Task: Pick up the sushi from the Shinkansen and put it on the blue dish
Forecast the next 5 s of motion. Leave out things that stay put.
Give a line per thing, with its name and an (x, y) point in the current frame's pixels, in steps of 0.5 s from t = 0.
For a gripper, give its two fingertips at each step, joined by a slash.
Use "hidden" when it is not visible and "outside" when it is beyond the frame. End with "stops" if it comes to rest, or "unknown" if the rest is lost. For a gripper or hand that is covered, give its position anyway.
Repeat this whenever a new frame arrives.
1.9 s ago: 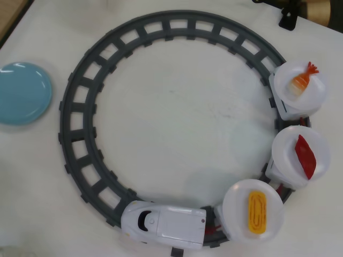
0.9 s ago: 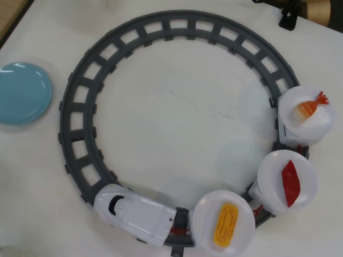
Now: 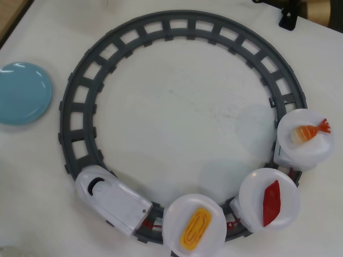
red tuna sushi: (271, 203) (258, 211) (244, 219) (228, 224) (212, 228) (196, 230) (179, 229) (163, 225) (147, 221) (131, 214) (118, 205)
yellow egg sushi: (196, 229) (179, 227) (162, 225) (146, 219) (131, 213) (117, 205) (105, 195) (94, 183) (84, 170) (76, 157) (71, 143)
orange shrimp sushi: (308, 132) (305, 146) (301, 159) (294, 171) (286, 184) (277, 194) (265, 203) (253, 211) (238, 218) (222, 223) (206, 225)
white toy Shinkansen train: (114, 199) (104, 189) (95, 179) (88, 166) (82, 154) (78, 140) (75, 127) (74, 114) (74, 101) (77, 89) (81, 78)
white plate on train car: (195, 226) (179, 225) (163, 223) (148, 218) (133, 212) (120, 204) (108, 195) (97, 183) (87, 171) (80, 159) (75, 146)
white plate on train car: (270, 199) (257, 207) (244, 215) (229, 220) (214, 224) (199, 226) (182, 225) (166, 223) (150, 220) (136, 214) (123, 206)
white plate on train car: (306, 137) (302, 150) (298, 163) (290, 175) (282, 187) (272, 197) (261, 205) (247, 213) (233, 219) (218, 223) (201, 225)

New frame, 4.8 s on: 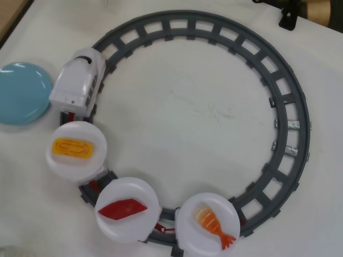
red tuna sushi: (123, 209) (110, 199) (98, 188) (88, 176) (79, 163) (73, 149) (69, 135) (66, 123) (65, 112) (48, 86) (28, 77)
yellow egg sushi: (72, 148) (69, 134) (67, 120) (66, 105) (68, 91) (71, 78) (75, 66) (82, 54) (89, 44) (95, 36) (104, 28)
orange shrimp sushi: (213, 225) (196, 225) (179, 226) (162, 223) (147, 218) (132, 211) (119, 203) (107, 193) (97, 182) (89, 173) (82, 161)
white toy Shinkansen train: (79, 82) (85, 72) (91, 62) (99, 53) (108, 44) (118, 37) (129, 31) (140, 25) (152, 21) (161, 18) (172, 17)
white plate on train car: (76, 151) (73, 137) (70, 124) (69, 110) (71, 97) (74, 84) (79, 72) (85, 61) (92, 50) (99, 42) (107, 34)
white plate on train car: (128, 209) (115, 200) (103, 190) (93, 179) (85, 166) (78, 153) (73, 139) (71, 126) (70, 113) (70, 103) (73, 92)
white plate on train car: (208, 225) (192, 225) (175, 225) (160, 223) (144, 217) (130, 211) (117, 203) (105, 193) (95, 182) (88, 173) (82, 162)
white robot gripper: outside outside outside outside outside outside (55, 91)/(51, 123) (66, 105)/(60, 131) (64, 102)/(68, 117) (45, 77)/(49, 91) (25, 68)/(26, 82)

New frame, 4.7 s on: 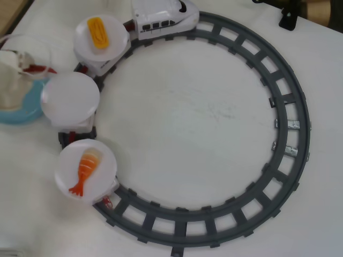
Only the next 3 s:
red tuna sushi: (38, 72) (21, 81) (4, 89) (2, 90) (4, 85) (7, 79) (7, 79)
yellow egg sushi: (98, 33) (109, 25) (120, 16) (131, 10) (143, 6) (156, 3) (163, 2)
orange shrimp sushi: (86, 170) (80, 156) (74, 142) (70, 128) (68, 113) (68, 99) (69, 90)
white toy Shinkansen train: (165, 17) (177, 17) (190, 16) (202, 18) (214, 20) (225, 24) (232, 26)
white plate on train car: (101, 39) (111, 31) (121, 23) (133, 16) (145, 11) (157, 7) (165, 6)
white plate on train car: (70, 100) (74, 87) (78, 74) (84, 62) (92, 51) (100, 41) (105, 35)
white plate on train car: (86, 170) (80, 156) (74, 142) (71, 129) (69, 115) (70, 101) (71, 93)
white robot gripper: (33, 62)/(34, 78) (20, 71)/(21, 85) (6, 81)/(9, 93) (6, 82)/(9, 94) (7, 76)/(7, 98) (7, 70)/(1, 106) outside

